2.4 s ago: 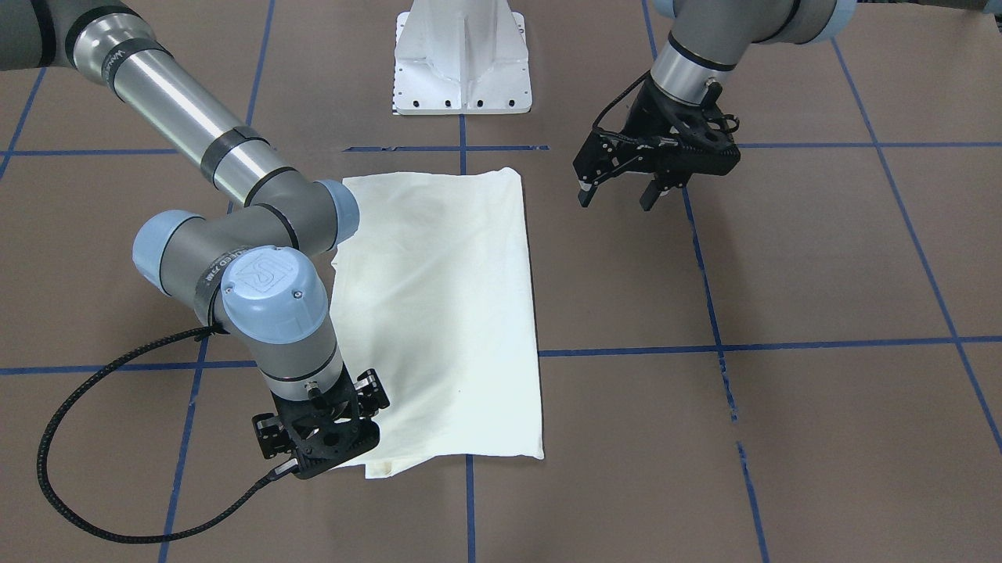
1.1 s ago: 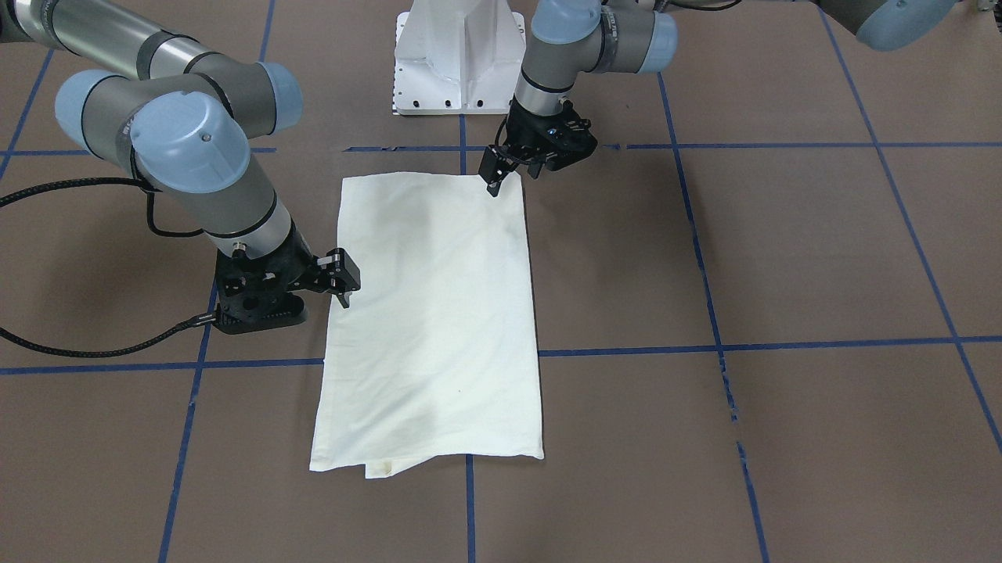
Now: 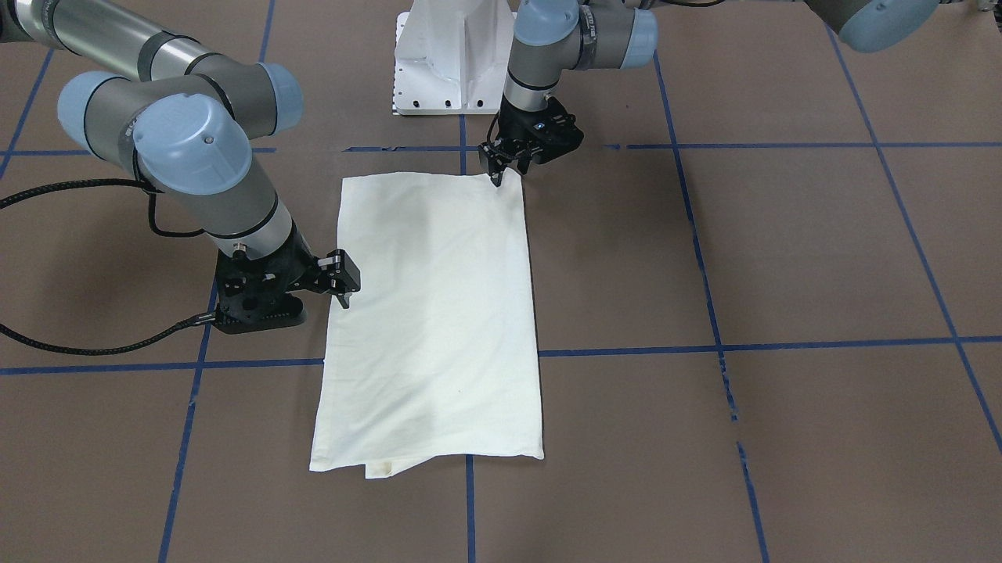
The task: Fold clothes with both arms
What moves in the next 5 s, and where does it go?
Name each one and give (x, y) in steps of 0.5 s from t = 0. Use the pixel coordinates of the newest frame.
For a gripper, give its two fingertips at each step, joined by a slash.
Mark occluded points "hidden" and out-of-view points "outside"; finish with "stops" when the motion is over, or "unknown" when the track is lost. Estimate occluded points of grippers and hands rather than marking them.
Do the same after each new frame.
robot's right gripper: (345, 303)/(280, 312) (344, 304)/(279, 313) (344, 304)/(279, 313) (343, 305)/(278, 314) (341, 306)/(276, 314) (340, 306)/(275, 315) (338, 307)/(274, 315) (344, 292)/(282, 297) (387, 216)/(335, 206) (391, 184)/(349, 168) (390, 185)/(350, 168)

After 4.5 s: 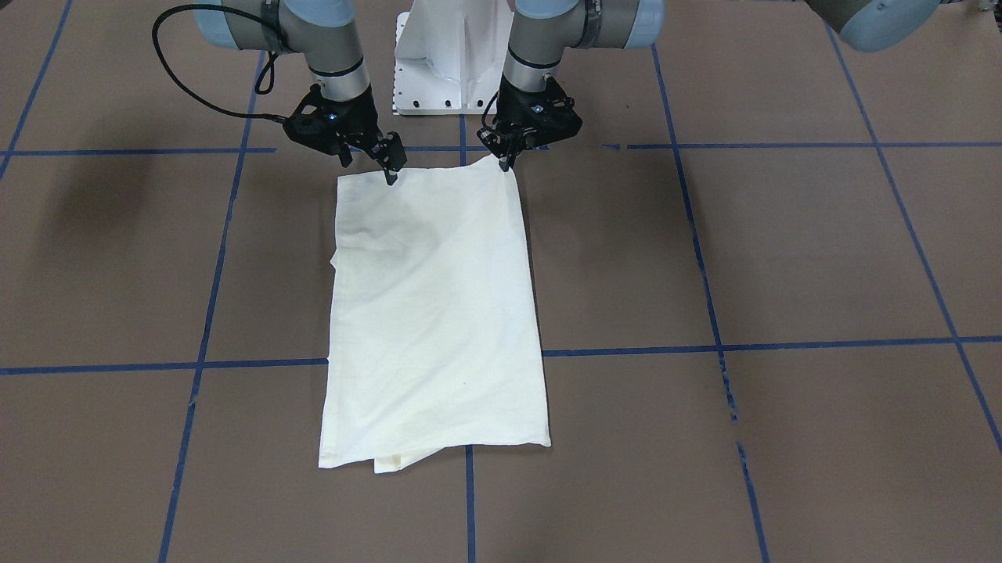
cream white folded garment: (434, 313) (434, 313) (434, 313) (434, 313) (434, 312) (444, 295) (454, 278) (464, 257) (473, 228) (476, 266) (477, 292)
robot's left gripper: (506, 168)/(505, 169) (505, 168)/(504, 168) (506, 168)/(505, 168) (505, 168)/(504, 168) (505, 168)/(505, 168) (505, 168)/(504, 168) (504, 159)/(503, 159) (501, 103)/(500, 103) (517, 75)/(516, 75) (527, 150)/(526, 151) (565, 245)/(564, 246)
robot's right gripper: (391, 183)/(350, 167) (390, 185)/(350, 169) (385, 193)/(345, 175) (384, 195)/(345, 178) (380, 193)/(362, 186) (380, 192)/(379, 191) (390, 186)/(390, 185) (402, 135)/(401, 134) (414, 126)/(413, 126) (417, 208)/(416, 208) (426, 303)/(425, 302)

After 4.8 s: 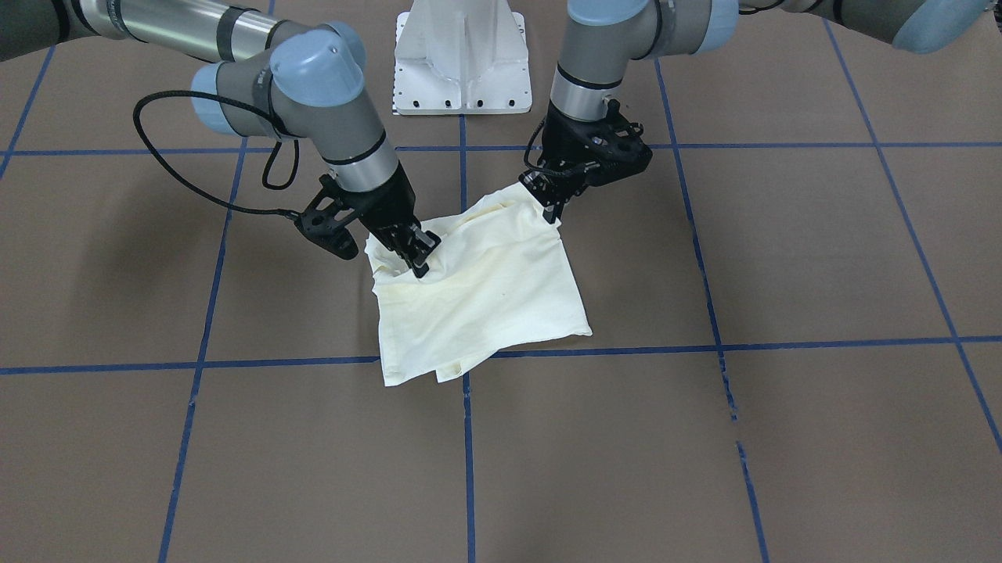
cream white folded garment: (478, 288) (475, 298) (473, 309) (471, 317) (471, 317) (471, 315) (470, 310) stops
robot's left gripper: (552, 219)/(551, 220) (560, 277)/(559, 277) (590, 300)/(552, 314) (591, 288)/(543, 293) (564, 285)/(525, 280) (535, 278)/(498, 268) (514, 231)/(479, 216) (518, 188)/(484, 171) (572, 190)/(540, 170) (751, 273)/(707, 254) outside/(964, 297)
robot's right gripper: (422, 274)/(421, 273) (423, 336)/(422, 335) (421, 360)/(394, 342) (401, 364)/(352, 341) (332, 351)/(273, 333) (302, 346)/(239, 329) (294, 349)/(231, 332) (291, 351)/(228, 334) (255, 340)/(190, 326) (135, 330)/(63, 325) outside

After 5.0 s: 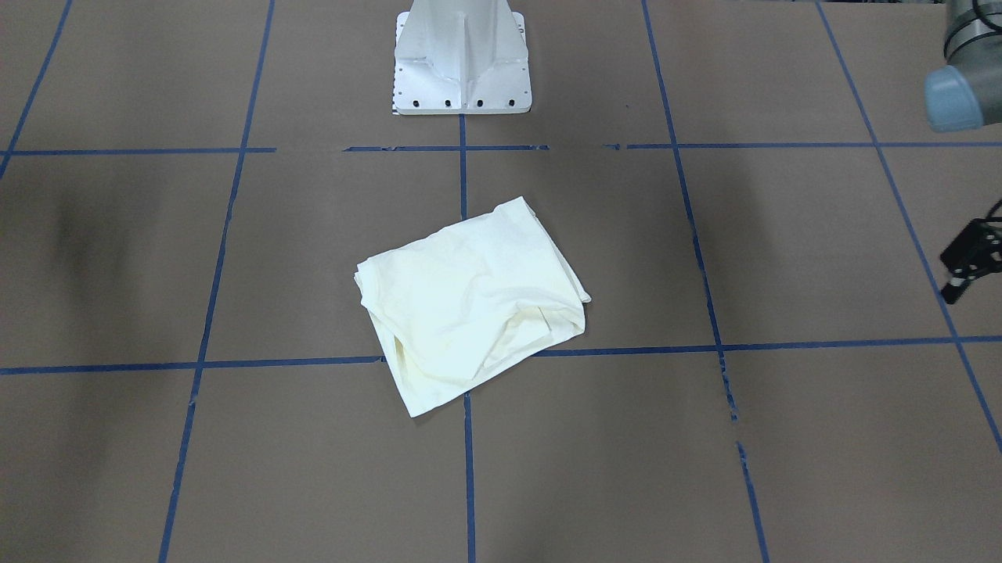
robot's left gripper: outside/(946, 299) outside outside outside outside outside stops

